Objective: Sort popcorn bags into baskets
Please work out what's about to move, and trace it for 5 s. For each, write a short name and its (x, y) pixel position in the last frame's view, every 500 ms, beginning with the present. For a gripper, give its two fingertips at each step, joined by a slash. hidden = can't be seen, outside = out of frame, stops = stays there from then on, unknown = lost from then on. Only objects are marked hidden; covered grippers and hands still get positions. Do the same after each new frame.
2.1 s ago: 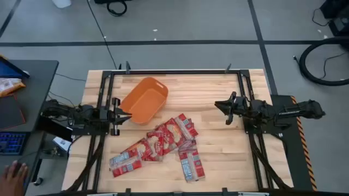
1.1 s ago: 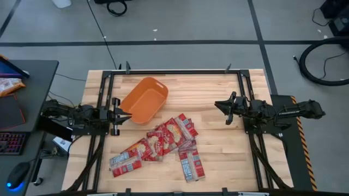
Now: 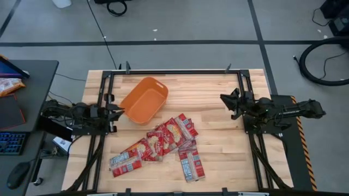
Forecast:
red popcorn bag: (186, 127) (186, 127) (186, 127) (186, 127) (186, 127) (183, 126) (181, 121) (178, 117) (160, 109) (148, 103) (146, 106)
robot's left gripper: (124, 108)/(124, 110) (120, 99)/(121, 101) (124, 100)/(124, 101) (125, 101)/(126, 102) (126, 101)/(126, 103) (127, 102)/(127, 103) (127, 102)/(127, 104) (127, 101)/(127, 103) stops
robot's right gripper: (220, 96)/(220, 95) (205, 101)/(206, 99) (191, 116)/(192, 113) (193, 131)/(196, 127) (194, 139)/(196, 136) (192, 134)/(193, 134) (192, 124)/(192, 124) (183, 116)/(183, 116) (163, 110)/(163, 110) (147, 93)/(147, 93) (154, 116)/(154, 110)

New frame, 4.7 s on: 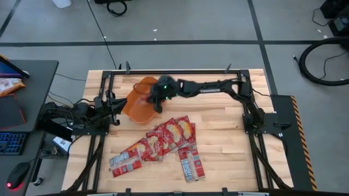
red popcorn bag: (145, 101) (146, 109) stops
red popcorn bag: (154, 146) (154, 146) (154, 146) (154, 146) (154, 146) (154, 146) (154, 146) (153, 141) (154, 129) (154, 117) (148, 107)
robot's right gripper: (146, 103)/(146, 101) (165, 124)/(164, 118) (171, 139)/(169, 132) (173, 149)/(170, 143) (165, 154)/(161, 149) (163, 156)/(158, 152) (163, 153)/(159, 150) (160, 150)/(160, 150) (160, 141)/(160, 140) (159, 123)/(159, 123) (152, 111)/(152, 111)

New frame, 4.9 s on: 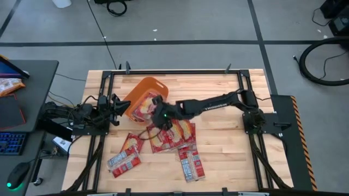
robot's right gripper: (152, 113)/(152, 112) (152, 108)/(151, 104) (156, 131)/(154, 126) (175, 138)/(173, 132) (185, 131)/(182, 126) (186, 131)/(182, 127) (190, 128)/(189, 123) (189, 124)/(190, 119) (188, 121)/(191, 117) stops

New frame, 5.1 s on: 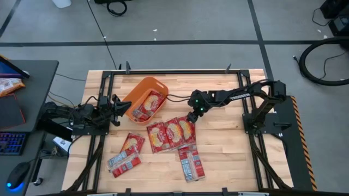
red popcorn bag: (183, 130) (184, 131) (184, 130) (183, 126) (178, 115) (165, 114) (153, 110) (149, 100) (149, 102) (148, 104) (146, 101)
robot's right gripper: (187, 121)/(190, 117) (183, 127)/(186, 124) (184, 124)/(185, 123) (184, 119)/(184, 119) (184, 103)/(184, 103) (167, 108)/(167, 108) (153, 103)/(153, 103) (151, 89)/(151, 89) (154, 98)/(154, 98) (152, 105)/(150, 103) (151, 104)/(150, 99)

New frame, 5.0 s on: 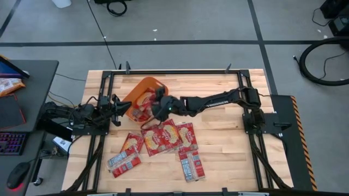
red popcorn bag: (170, 134) (170, 134) (170, 134) (170, 134) (170, 133) (170, 132) (170, 131) (165, 116) (160, 109) (154, 101) (148, 94)
robot's right gripper: (151, 104)/(150, 99) (163, 136)/(160, 131) (175, 145)/(172, 141) (177, 151)/(174, 146) (177, 149)/(174, 144) (177, 143)/(176, 142) (174, 135)/(174, 135) (168, 111)/(168, 111) (161, 91)/(161, 91) (158, 84)/(158, 84) (147, 92)/(147, 91)

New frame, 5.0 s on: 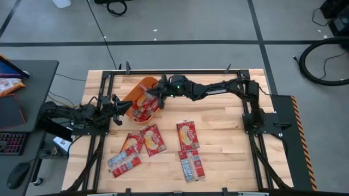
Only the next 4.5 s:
red popcorn bag: (148, 94) (148, 99) stops
robot's left gripper: (132, 101)/(133, 103) (132, 101)/(133, 103) (134, 107)/(134, 108) (134, 119)/(133, 121) (139, 113)/(138, 114) (155, 126)/(155, 128) (149, 136)/(149, 138) (134, 161)/(135, 169) (127, 163)/(130, 169) (125, 159)/(128, 164)
robot's right gripper: (147, 92)/(147, 91) (147, 97)/(148, 93) (158, 92)/(159, 88) (171, 118)/(171, 114) (184, 117)/(185, 113) (190, 121)/(190, 117) (190, 122)/(190, 118) (190, 122)/(191, 118) (190, 120)/(190, 116) (188, 119)/(188, 116)

